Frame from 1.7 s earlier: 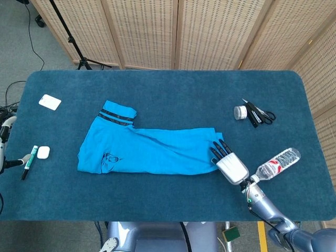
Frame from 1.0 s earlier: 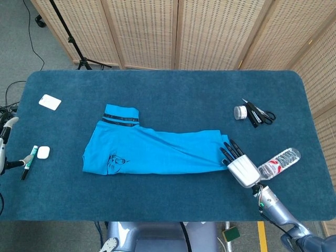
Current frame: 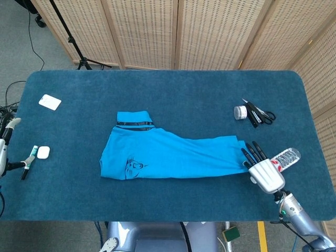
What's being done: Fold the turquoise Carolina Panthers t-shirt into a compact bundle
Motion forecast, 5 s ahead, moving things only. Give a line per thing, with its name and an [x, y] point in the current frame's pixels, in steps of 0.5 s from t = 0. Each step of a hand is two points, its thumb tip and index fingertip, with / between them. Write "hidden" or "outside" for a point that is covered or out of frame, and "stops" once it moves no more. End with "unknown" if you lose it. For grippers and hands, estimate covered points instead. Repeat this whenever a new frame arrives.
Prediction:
turquoise Panthers t-shirt: [168, 152] [179, 155] [192, 158] [210, 160] [226, 162] [218, 162] [208, 161] [200, 161] [197, 161] [195, 161] [194, 161]
left robot hand: [34, 157]/[20, 120] [34, 157]/[20, 120] [35, 157]/[21, 120] [36, 158]/[23, 120] [37, 159]/[25, 121] stops
right robot hand: [248, 167]/[245, 163] [263, 166]/[260, 162] [280, 164]/[277, 160] [302, 163]/[298, 159] [320, 162]/[316, 157] [291, 162]/[287, 157] [252, 162]/[248, 157] [211, 166]/[207, 162] [190, 171]/[186, 168] [175, 177]/[171, 173] [166, 181]/[156, 171]

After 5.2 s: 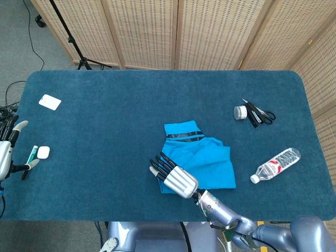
right robot hand: [164, 182]/[150, 168] [171, 174]/[153, 157] [179, 160]/[166, 142] [183, 160]/[171, 143] [188, 163]/[177, 147] [186, 162]/[175, 146] [185, 162]/[176, 147] [183, 160]/[175, 148] [180, 158]/[174, 149] [180, 157]/[174, 150] [176, 155]/[171, 149]

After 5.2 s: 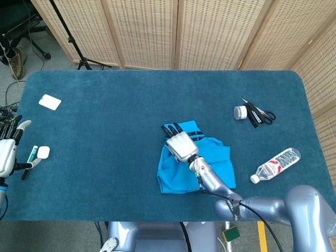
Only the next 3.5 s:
right robot hand: [173, 154]/[169, 149] [171, 149]/[166, 143] [168, 147]/[162, 140] [167, 148]/[158, 135] [171, 155]/[153, 129] [172, 154]/[154, 126] [195, 148]/[182, 117] [226, 146]/[218, 112]

